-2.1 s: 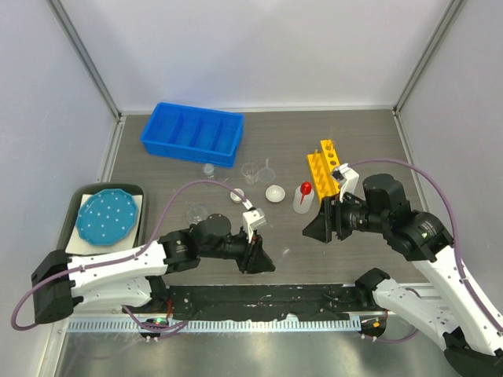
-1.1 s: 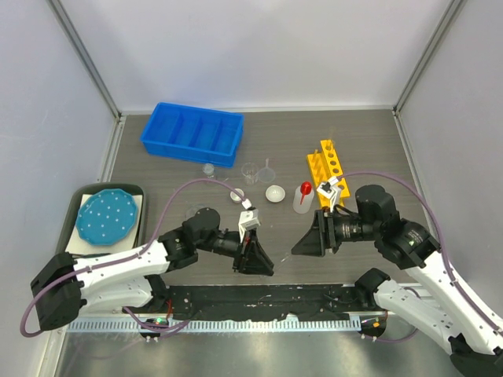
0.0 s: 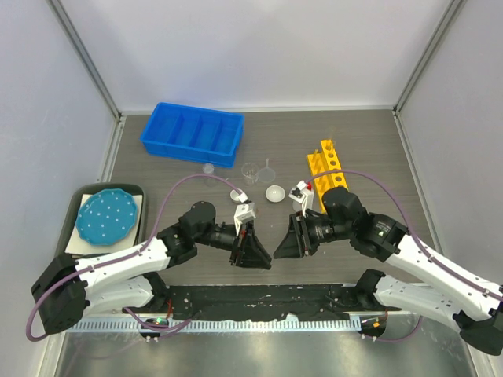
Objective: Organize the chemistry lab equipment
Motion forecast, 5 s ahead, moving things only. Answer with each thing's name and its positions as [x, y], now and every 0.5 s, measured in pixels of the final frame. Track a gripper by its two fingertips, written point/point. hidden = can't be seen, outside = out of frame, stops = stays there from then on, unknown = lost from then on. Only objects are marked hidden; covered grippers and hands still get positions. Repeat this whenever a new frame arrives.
clear glass test tube: [277, 257] [273, 251] [286, 216] [313, 178] [334, 156] [334, 153] [334, 153] hidden hidden hidden hidden
robot's left gripper: [271, 260]/[270, 265] [268, 249]/[271, 269] [238, 221]/[259, 233] [223, 225]/[247, 232] [216, 228]/[241, 234] [216, 229]/[241, 235] [216, 230]/[241, 236] stops
robot's right gripper: [275, 255]/[278, 253] [273, 250]/[277, 248] [285, 214]/[291, 212] [323, 170]/[331, 170] [330, 156]/[337, 156] [336, 151]/[343, 152] [334, 151]/[341, 152] [330, 161]/[337, 162] [329, 165]/[335, 166] stops

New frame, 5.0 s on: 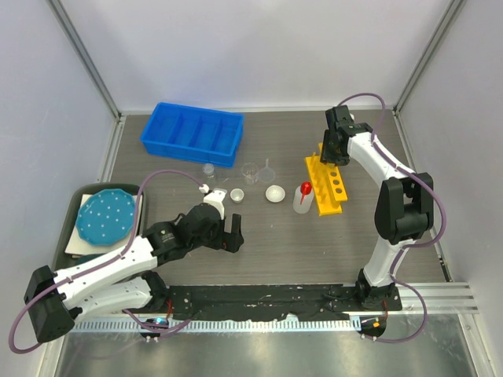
yellow test tube rack: [325, 179] [325, 179] [325, 179] [325, 179] [325, 179] [327, 178] [331, 177] [345, 172] [355, 169] stops
robot's left gripper: [217, 233]/[242, 239] [213, 232]/[239, 238] [209, 228]/[236, 234] [208, 229]/[236, 234] [208, 227]/[236, 233] [208, 227]/[236, 233] [208, 227]/[235, 233] [208, 227]/[236, 233] [209, 228]/[236, 234] [208, 228]/[235, 234] [202, 216]/[231, 221]
robot's right gripper: [326, 163]/[336, 165] [336, 157]/[348, 158] [331, 163]/[347, 164] [329, 179]/[344, 179] [329, 181]/[347, 182] [330, 184]/[344, 185] [335, 181]/[347, 182] [354, 174]/[366, 177] [357, 171]/[370, 175] [353, 175]/[374, 181] [350, 139]/[378, 149]

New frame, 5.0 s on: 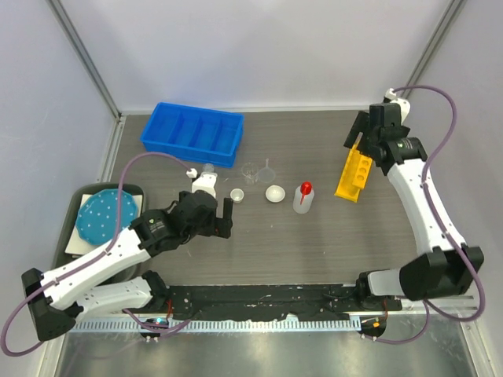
blue compartment bin: [193, 134] [193, 134] [193, 134] [193, 134] [193, 134] [193, 135] [196, 143] [200, 153] [202, 158] stops
small glass bottle: [209, 173] hidden [209, 173] [209, 173] [209, 173] [209, 173] [210, 174] [211, 178] [213, 184] stops
robot's left gripper: [202, 217]/[231, 222] [191, 190]/[221, 190] [183, 140]/[211, 134] [179, 138]/[201, 131] [189, 145]/[199, 142] [197, 145]/[197, 145] [202, 153]/[202, 152] [206, 162]/[206, 162] [206, 168]/[207, 168] [196, 165]/[213, 158] [182, 152]/[205, 144]
robot's right gripper: [353, 142]/[380, 152] [317, 144]/[347, 147] [297, 171]/[326, 168] [279, 183]/[308, 176] [273, 185]/[301, 178] [276, 189]/[304, 182] [279, 191]/[306, 185] [276, 195]/[304, 187] [272, 202]/[299, 194] stops

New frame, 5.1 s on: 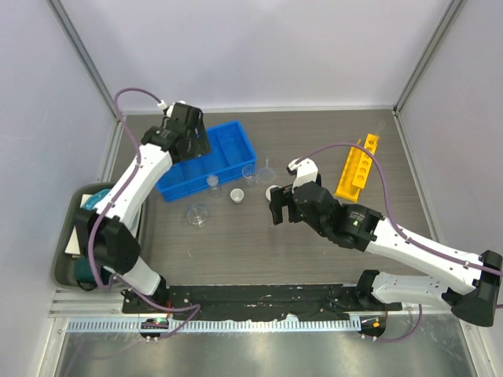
clear glass flask: [197, 215] [197, 215] [197, 215] [197, 215] [197, 215] [196, 214] [181, 189] [165, 163] stops
robot's left gripper: [181, 158]/[204, 151] [177, 201]/[200, 197] [181, 212]/[202, 209] [188, 211]/[202, 208] [191, 215]/[199, 213] [192, 214]/[199, 213] [187, 191]/[194, 190] [161, 161]/[168, 159] stops
robot's right gripper: [271, 205]/[298, 196] [272, 217]/[299, 206] [269, 227]/[296, 215] [271, 226]/[298, 214] [271, 227]/[298, 216] [271, 229]/[299, 217] [272, 229]/[299, 218] [274, 229]/[301, 217] stops

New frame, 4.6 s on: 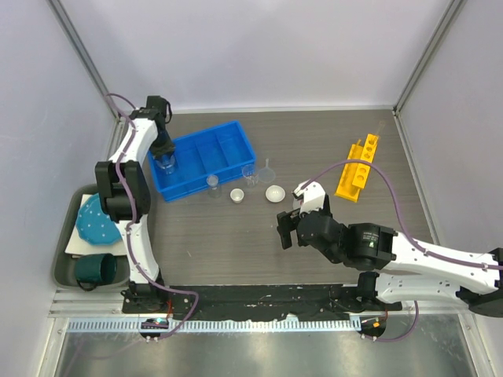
small glass bottle: [214, 185] [214, 185] [214, 185] [214, 185] [214, 185] [214, 185] [214, 185] [213, 187] [213, 187] [206, 179] [180, 172]
robot's left gripper: [162, 160]/[168, 158] [160, 157]/[168, 154] [158, 157]/[172, 151] [195, 166]/[211, 163] [207, 177]/[227, 175] [206, 181]/[229, 179] [206, 187]/[228, 185] [204, 190]/[222, 187] [207, 190]/[220, 188] [199, 179]/[213, 176] [171, 167]/[185, 163]
robot's right gripper: [279, 228]/[306, 216] [276, 228]/[303, 216] [276, 228]/[303, 216] [277, 229]/[304, 216] [281, 230]/[308, 218] [282, 233]/[309, 221] [281, 235]/[307, 223] [278, 236]/[304, 223] [276, 236]/[303, 224] stops

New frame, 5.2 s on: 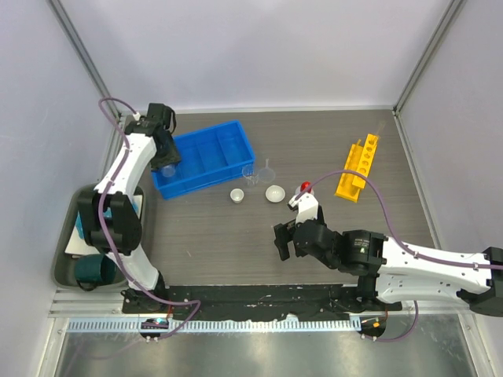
robot's left gripper: [161, 170]/[174, 165] [165, 177]/[177, 172] [164, 182]/[176, 177] [163, 183]/[176, 178] [161, 182]/[179, 175] [157, 175]/[176, 166] [178, 169]/[200, 162] [172, 173]/[195, 165] [176, 174]/[192, 170] [164, 177]/[183, 169] [160, 186]/[180, 178]
robot's right gripper: [276, 241]/[302, 229] [276, 242]/[302, 229] [276, 242]/[301, 230] [276, 242]/[301, 230] [277, 243]/[302, 230] [277, 243]/[302, 230] [265, 231]/[293, 217] [242, 188]/[268, 178] [227, 158]/[252, 151] [207, 152]/[229, 145] [195, 165]/[215, 155]

